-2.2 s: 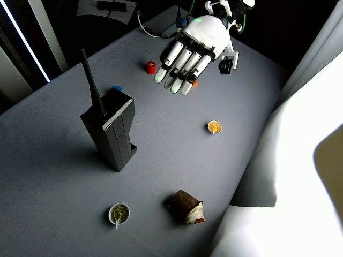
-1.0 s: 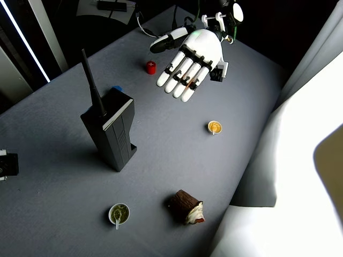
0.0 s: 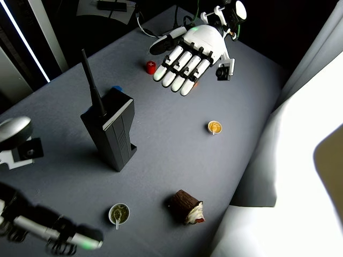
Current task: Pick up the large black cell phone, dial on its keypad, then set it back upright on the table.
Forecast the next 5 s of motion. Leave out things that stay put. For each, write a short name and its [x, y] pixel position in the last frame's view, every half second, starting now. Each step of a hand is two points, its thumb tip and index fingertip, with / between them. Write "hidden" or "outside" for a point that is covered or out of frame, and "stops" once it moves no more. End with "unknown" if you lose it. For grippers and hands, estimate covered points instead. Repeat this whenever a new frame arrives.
large black cell phone: [111, 125] [111, 125] [111, 125] [111, 125] [111, 125] [111, 125] [111, 125] [113, 124] [114, 121] [111, 118] [104, 99]
left robot hand: [30, 124]/[102, 239] [55, 108]/[117, 217] [63, 92]/[128, 199] [62, 74]/[134, 174] [75, 78]/[136, 168] [89, 87]/[139, 164] [98, 91]/[143, 156] [104, 95]/[145, 138] [106, 95]/[141, 114] [102, 90]/[136, 109] [87, 70]/[131, 87]
right robot hand: [150, 52]/[155, 80] [148, 55]/[155, 84] [147, 55]/[153, 84] [147, 55]/[152, 83] [150, 56]/[157, 85] [151, 55]/[160, 84] [150, 55]/[159, 84] [148, 55]/[157, 85] [148, 55]/[157, 85] [150, 55]/[160, 86] [163, 63]/[160, 87]

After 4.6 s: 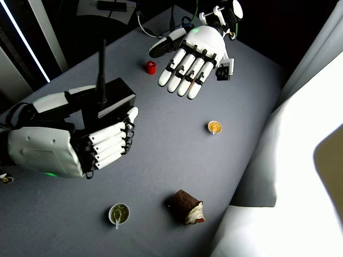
large black cell phone: [110, 117] [103, 95] [104, 89] [105, 85] [107, 84] [105, 86] [102, 89] [99, 92] [97, 98] [99, 96] [100, 95]
left robot hand: [101, 89]/[135, 108] [84, 65]/[130, 81] [81, 57]/[132, 73] [80, 52]/[134, 66] [81, 50]/[136, 65] [80, 51]/[135, 67] [76, 54]/[133, 70] [72, 56]/[130, 73] [71, 64]/[128, 82] [73, 61]/[131, 79] [74, 59]/[133, 77]
right robot hand: [150, 55]/[160, 86] [167, 65]/[160, 87] [177, 70]/[158, 90] [176, 78]/[150, 98] [166, 81]/[136, 102] [166, 80]/[138, 101] [174, 80]/[150, 100] [181, 81]/[162, 100] [164, 80]/[136, 96] [157, 81]/[125, 95] [154, 80]/[120, 94]

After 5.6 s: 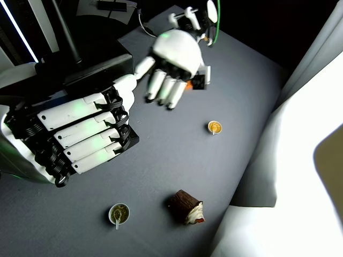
large black cell phone: [100, 94] [91, 107] [83, 122] [76, 130] [70, 142] [65, 153] [68, 157] [72, 159] [75, 160] [77, 159] [77, 162]
left robot hand: [74, 58]/[133, 76] [64, 74]/[125, 94] [58, 89]/[114, 113] [58, 97]/[103, 125] [58, 108]/[97, 137] [58, 120]/[93, 148] [61, 125]/[97, 150] [67, 128]/[101, 153] [71, 130]/[104, 155] [73, 129]/[105, 153] [71, 132]/[104, 156]
right robot hand: [153, 78]/[119, 92] [160, 62]/[138, 69] [156, 45]/[136, 54] [138, 17]/[142, 72] [150, 31]/[159, 90] [166, 49]/[177, 108] [177, 47]/[188, 111] [183, 42]/[192, 110] [182, 40]/[192, 110] [180, 39]/[190, 110] [180, 38]/[190, 109]

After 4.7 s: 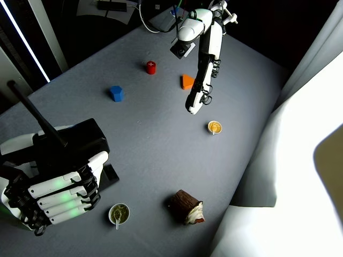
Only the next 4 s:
large black cell phone: [77, 159] [77, 163] [76, 163] [75, 163] [75, 163] [77, 165] stops
left robot hand: [73, 128]/[106, 153] [70, 133]/[103, 157] [69, 134]/[102, 157] [68, 135]/[101, 159] [68, 135]/[101, 159] [63, 127]/[99, 178] [52, 113]/[94, 207] [14, 97]/[85, 209] [0, 106]/[30, 213]

